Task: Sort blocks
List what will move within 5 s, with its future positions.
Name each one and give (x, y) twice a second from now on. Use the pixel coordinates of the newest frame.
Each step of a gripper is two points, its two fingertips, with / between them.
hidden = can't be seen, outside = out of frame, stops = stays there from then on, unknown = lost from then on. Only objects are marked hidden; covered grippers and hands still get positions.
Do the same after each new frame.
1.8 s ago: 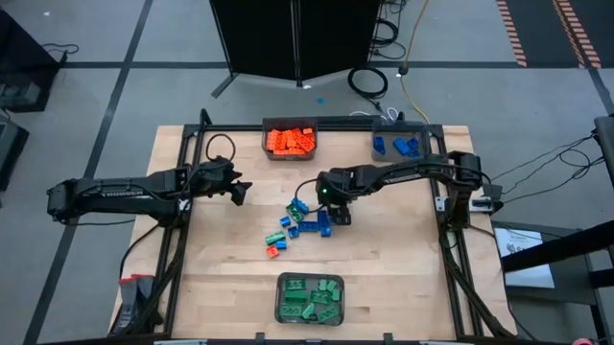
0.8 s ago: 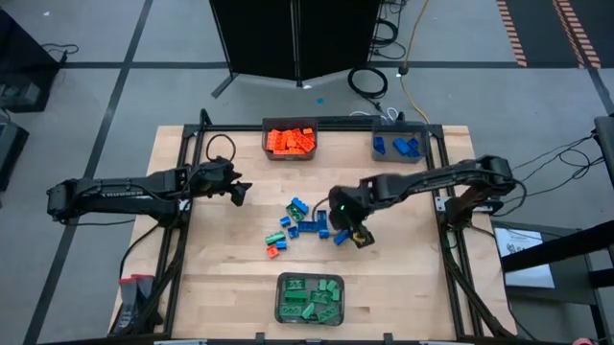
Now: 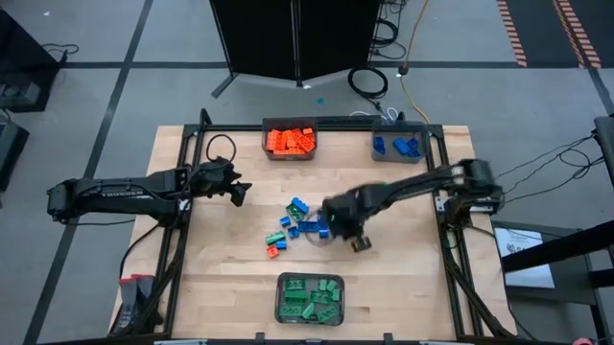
robot's right gripper: (346, 234)/(344, 230) (368, 145)/(371, 142) (388, 136)/(393, 133) (371, 137)/(383, 129) (340, 188)/(337, 171) (335, 210)/(323, 198) (334, 209)/(320, 201) (329, 215)/(314, 211) (330, 220)/(316, 217) (332, 210)/(327, 205) (360, 138)/(363, 133)

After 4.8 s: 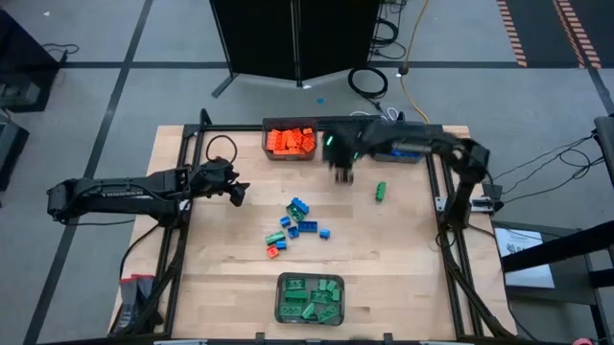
large blue brick: (308, 226) (308, 226) (308, 226) (308, 226) (308, 226) (307, 227) (306, 225) (304, 221) (384, 144) (387, 145) hidden
robot's right gripper: (336, 165)/(336, 158) (383, 135)/(388, 132) (382, 140)/(396, 131) (341, 173)/(345, 158) (314, 222)/(314, 203) (309, 236)/(309, 218) (310, 230)/(310, 221) (315, 211)/(315, 204) (377, 154)/(381, 149) (396, 142)/(403, 139) (369, 139)/(383, 133)

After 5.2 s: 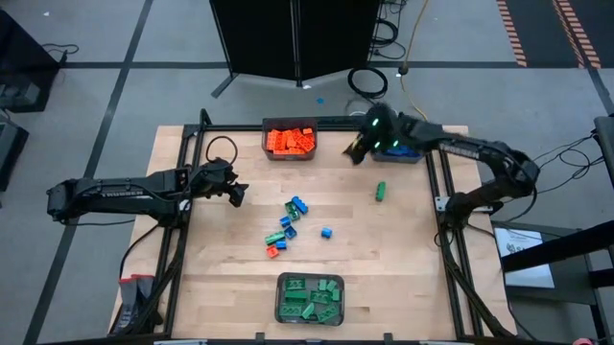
narrow blue brick: (299, 205) (299, 205) (299, 204) (299, 203) (311, 194) (342, 172) (373, 151) (385, 143) stops
narrow green brick: (381, 191) (381, 191) (381, 191) (381, 191) (381, 191) (381, 191) (381, 191) (381, 191) (380, 192) (380, 192) (365, 192)
wide green brick: (293, 212) (293, 212) (292, 211) (287, 212) (280, 213) stops
robot's right gripper: (343, 153)/(354, 145) (311, 202)/(320, 191) (296, 205)/(306, 192) (300, 211)/(310, 199) (302, 203)/(305, 200) (368, 139)/(372, 136) (404, 141)/(409, 140) (384, 143)/(400, 142) (373, 169)/(389, 166) (373, 188)/(388, 189) (378, 195)/(382, 195)

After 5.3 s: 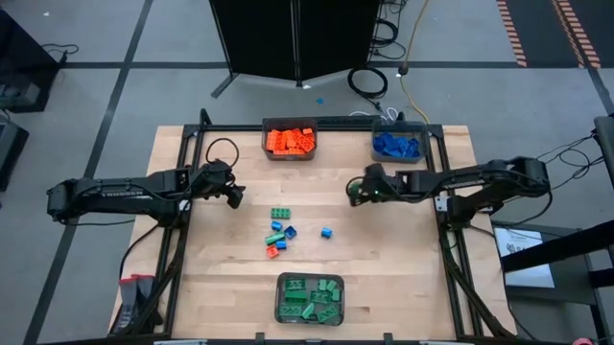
narrow green brick: (354, 192) (328, 251) (313, 289) (314, 296) stops
small blue brick: (326, 233) (326, 233) (326, 233) (326, 233) (326, 233) hidden hidden hidden (358, 237) (358, 237) hidden
robot's right gripper: (354, 193)/(357, 193) (310, 244)/(311, 240) (313, 296)/(313, 291) (318, 289)/(320, 273) (325, 228)/(328, 214) (323, 231)/(326, 217) (324, 238)/(327, 226) (332, 220)/(334, 209) (345, 224)/(350, 214) (344, 228)/(349, 219) (352, 231)/(359, 222)

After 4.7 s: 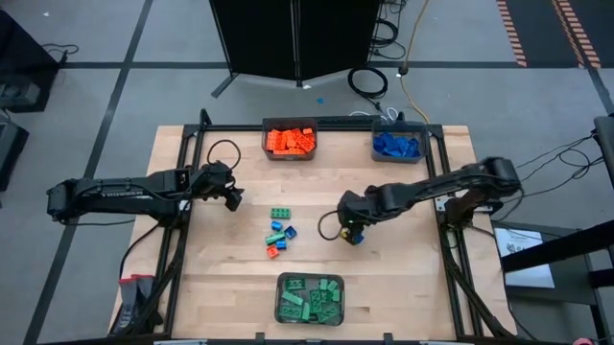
small blue brick: (358, 238) hidden hidden (342, 222) (363, 154) hidden hidden hidden hidden (389, 147) (389, 147)
robot's right gripper: (349, 224)/(355, 215) (354, 235)/(361, 227) (357, 239)/(362, 234) (340, 224)/(343, 221) (358, 157)/(362, 155) (389, 139)/(394, 138) (357, 141)/(371, 135) (322, 209)/(320, 191) (293, 228)/(288, 210) (295, 241)/(287, 225) (293, 241)/(288, 228)

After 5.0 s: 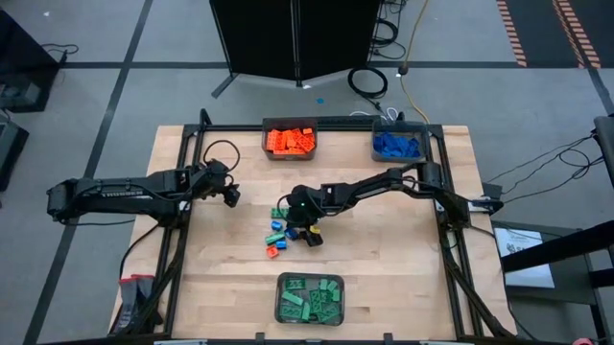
small dark blue brick: (291, 232) (293, 230) hidden hidden (391, 141) stops
wide green brick: (280, 213) (280, 213) (280, 213) (280, 213) (280, 213) (280, 213) (280, 213) (280, 213) (280, 213) (279, 208) (277, 192)
robot's right gripper: (293, 241)/(288, 228) (291, 233)/(290, 227) (332, 160)/(334, 154) (394, 135)/(400, 134) (402, 129)/(415, 130) (365, 119)/(378, 119) (321, 164)/(329, 155) (283, 207)/(286, 191) (284, 222)/(286, 206) (287, 213)/(289, 207) (281, 199)/(283, 193)

